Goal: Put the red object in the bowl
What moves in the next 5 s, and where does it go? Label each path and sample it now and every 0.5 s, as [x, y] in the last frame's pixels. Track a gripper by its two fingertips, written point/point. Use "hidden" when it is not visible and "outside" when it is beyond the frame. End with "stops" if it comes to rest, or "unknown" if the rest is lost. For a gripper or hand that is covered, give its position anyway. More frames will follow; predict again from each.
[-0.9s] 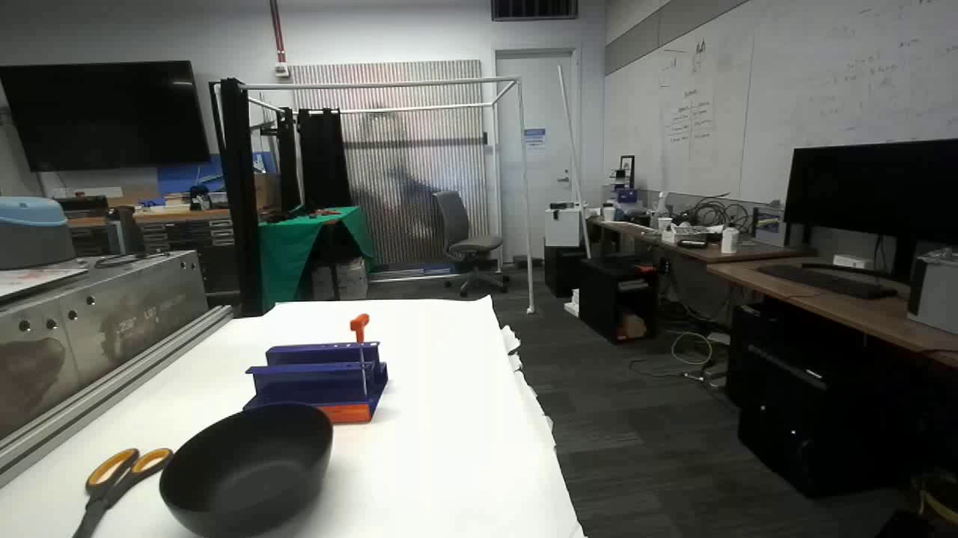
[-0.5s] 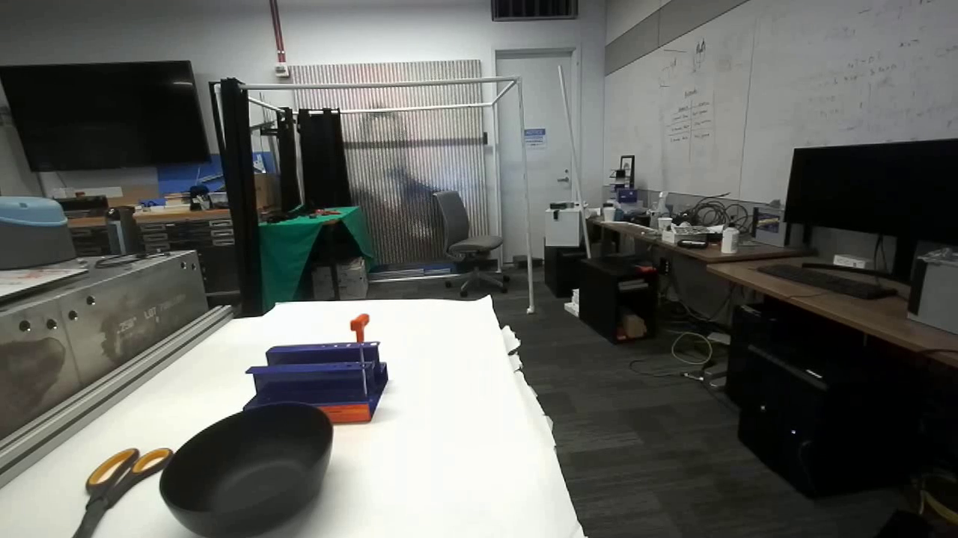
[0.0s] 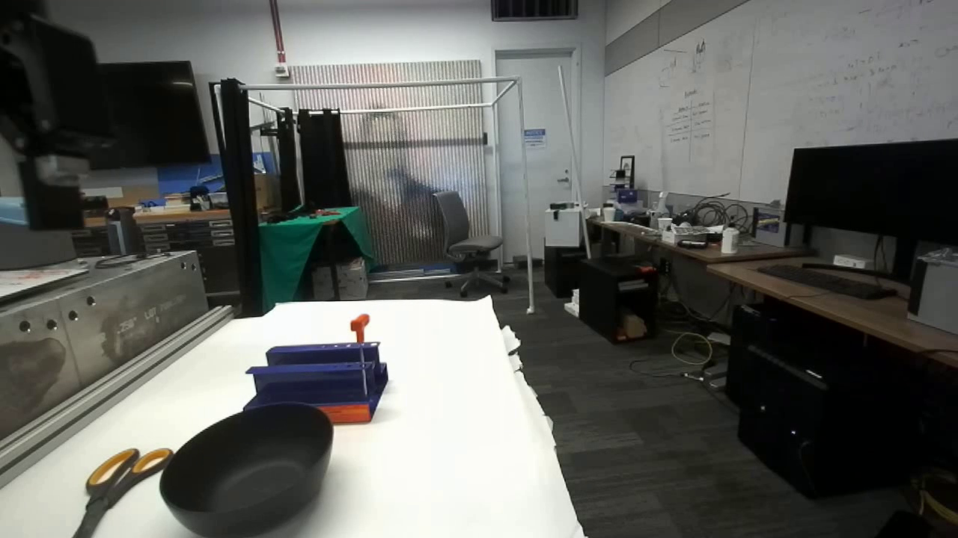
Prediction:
red T-handle hex key: [361, 348] [361, 348] [361, 348] [361, 348] [361, 348] [360, 347] [352, 338] [327, 306] [286, 314] [244, 378] [244, 417]
black robot gripper: [0, 239]/[63, 227] [131, 249]/[215, 234] [225, 270]/[292, 263] [288, 288]/[343, 282] [321, 305]/[369, 301] [336, 316]/[365, 313] [340, 313]/[355, 312] [315, 269]/[329, 271] [278, 268]/[290, 275] [243, 331]/[253, 341] [244, 372]/[253, 384]

